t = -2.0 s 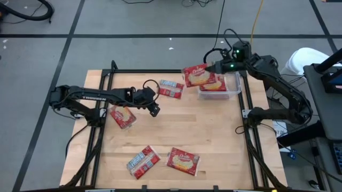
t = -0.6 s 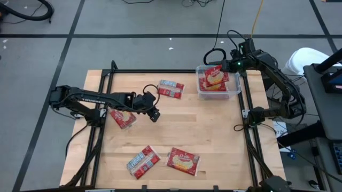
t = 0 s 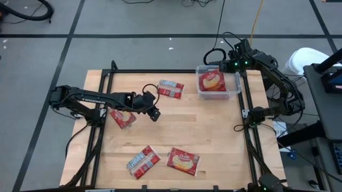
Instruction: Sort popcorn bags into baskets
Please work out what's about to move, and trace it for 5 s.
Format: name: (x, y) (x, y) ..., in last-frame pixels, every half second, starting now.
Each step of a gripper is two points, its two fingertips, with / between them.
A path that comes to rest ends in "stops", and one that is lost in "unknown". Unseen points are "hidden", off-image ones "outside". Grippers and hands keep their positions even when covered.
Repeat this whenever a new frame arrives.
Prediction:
robot's left gripper: (155, 107)/(159, 109) (155, 107)/(159, 109) (156, 112)/(159, 115) (154, 130)/(159, 136) (154, 134)/(158, 141) (157, 134)/(159, 139) (156, 139)/(157, 143) (158, 153)/(157, 158) (168, 160)/(167, 165) (168, 159)/(167, 164) (168, 157)/(168, 162)
robot's right gripper: (219, 70)/(222, 71) (220, 64)/(223, 64) (219, 66)/(221, 65) (217, 77)/(219, 75) (217, 91)/(218, 89) (212, 109)/(213, 107) (207, 144)/(210, 141) (197, 158)/(202, 154) (195, 163)/(197, 153) (197, 164)/(198, 156) (198, 167)/(199, 161)

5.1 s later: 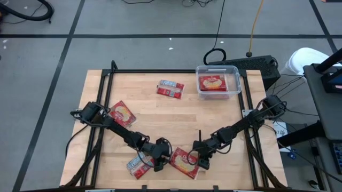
red popcorn bag: (185, 163) (185, 162) (186, 151) (185, 145) (185, 143) (186, 136) (187, 123) (188, 116) (188, 111) (188, 105) (196, 92)
robot's left gripper: (168, 156)/(168, 161) (167, 153)/(167, 157) (172, 133)/(173, 140) (176, 124)/(176, 133) (178, 135)/(178, 138) (178, 134)/(178, 134) (176, 120)/(176, 121) (177, 107)/(177, 108) (176, 105)/(176, 105) (173, 96)/(174, 100) (155, 87)/(158, 92)
robot's right gripper: (198, 166)/(199, 161) (198, 161)/(198, 161) (199, 151)/(199, 151) (198, 144)/(198, 144) (197, 141)/(197, 141) (199, 139)/(200, 137) (203, 119)/(204, 115) (198, 109)/(198, 103) (194, 101)/(194, 100) (195, 98)/(195, 98) (202, 84)/(202, 84)

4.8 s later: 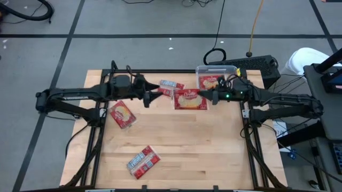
red popcorn bag: (190, 99) (204, 80) (206, 70) (210, 73) (213, 75) (213, 78) (213, 80) stops
robot's left gripper: (161, 87)/(164, 93) (154, 89)/(157, 93) (155, 90)/(157, 92) (154, 92)/(156, 94) (153, 92)/(155, 94) (153, 91)/(155, 93) (152, 89)/(155, 91) (152, 95)/(155, 97) (151, 118)/(154, 122) (136, 147)/(140, 152) (126, 162)/(128, 170)
robot's right gripper: (197, 92)/(197, 92) (210, 74)/(210, 74) (213, 63)/(214, 63) (221, 65)/(221, 65) (219, 68)/(219, 68) (218, 68)/(219, 68) (218, 66)/(222, 65) (214, 61)/(217, 59) (205, 78)/(206, 75) (200, 86)/(202, 85) (197, 107)/(199, 105)

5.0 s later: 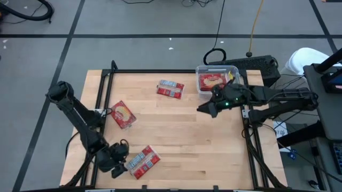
red popcorn bag: (144, 162) (144, 162) (146, 162) (151, 150) (157, 136) (161, 122) (165, 108) (168, 94) (175, 93) (182, 95) (192, 107)
robot's left gripper: (126, 162)/(127, 171) (123, 163)/(123, 173) (130, 162)/(130, 169) (140, 159)/(140, 159) (151, 140)/(151, 140) (162, 118)/(162, 118) (165, 96)/(165, 96) (166, 88)/(166, 88) (166, 85)/(166, 85) (163, 81)/(164, 83) (175, 86)/(178, 90)
robot's right gripper: (197, 108)/(199, 106) (199, 118)/(200, 115) (199, 118)/(200, 115) (193, 118)/(194, 115) (182, 125)/(183, 122) (181, 122)/(183, 117) (186, 107)/(189, 99) (180, 96)/(182, 88) (173, 93)/(173, 89) (185, 93)/(185, 92) (194, 105)/(194, 104)

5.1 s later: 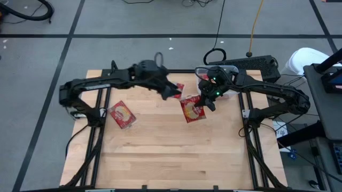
red popcorn bag: (193, 108) (193, 105) (193, 101) (192, 89) (190, 72) (190, 70) (193, 71) (195, 72) (200, 63) (206, 61) (213, 68)
robot's left gripper: (177, 88)/(180, 92) (186, 101)/(188, 107) (188, 106)/(188, 107) (182, 86)/(182, 87) (183, 72)/(183, 72) (181, 76)/(181, 77) (181, 78)/(181, 78) (179, 79)/(180, 82) (162, 83)/(164, 85) (163, 83)/(165, 85) (161, 87)/(163, 89)
robot's right gripper: (194, 105)/(194, 105) (196, 107)/(196, 106) (196, 105)/(196, 104) (204, 91)/(205, 86) (204, 76)/(205, 71) (203, 73)/(203, 69) (200, 74)/(200, 73) (205, 72)/(205, 72) (212, 66)/(212, 66) (215, 58)/(215, 58) (225, 74)/(225, 74)

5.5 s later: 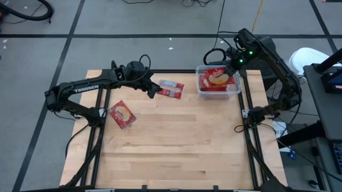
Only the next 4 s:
red popcorn bag: (219, 76) (214, 75) (214, 75) (213, 81) stops
robot's left gripper: (160, 87)/(162, 89) (161, 90)/(163, 92) (160, 89)/(163, 91) (156, 92)/(159, 95) (153, 87)/(157, 94) (158, 89)/(161, 97) (156, 89)/(161, 97) (158, 89)/(161, 96) (158, 94)/(158, 94)
robot's right gripper: (225, 74)/(225, 73) (218, 71)/(218, 71) (220, 69)/(223, 68) (218, 64)/(224, 63) (204, 74)/(208, 71) (199, 85)/(202, 81) (198, 95)/(201, 90) (198, 99)/(200, 94) (197, 99)/(200, 94)

